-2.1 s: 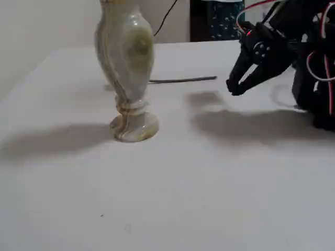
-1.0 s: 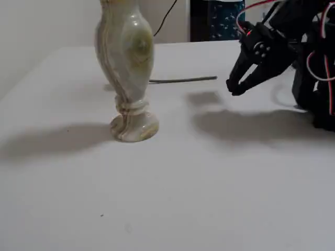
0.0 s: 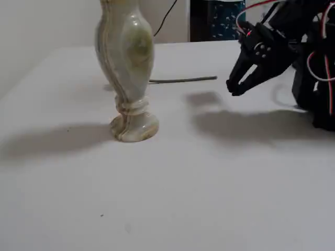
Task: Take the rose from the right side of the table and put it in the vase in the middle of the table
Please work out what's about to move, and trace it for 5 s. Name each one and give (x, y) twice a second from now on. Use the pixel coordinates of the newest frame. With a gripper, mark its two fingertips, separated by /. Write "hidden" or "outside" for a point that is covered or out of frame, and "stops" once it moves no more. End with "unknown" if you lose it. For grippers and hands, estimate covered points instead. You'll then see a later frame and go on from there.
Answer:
rose with green stem: (163, 79) (163, 79) (163, 79) (163, 79) (163, 79) (165, 80) (167, 80) (167, 76) (158, 26) hidden hidden
black robot gripper: (229, 88)/(233, 95) (202, 71)/(206, 79) (162, 2)/(172, 38) (143, 30)/(155, 56) (124, 59)/(139, 73) (128, 67)/(140, 77) (133, 75)/(140, 81) (137, 75)/(140, 78) outside outside outside

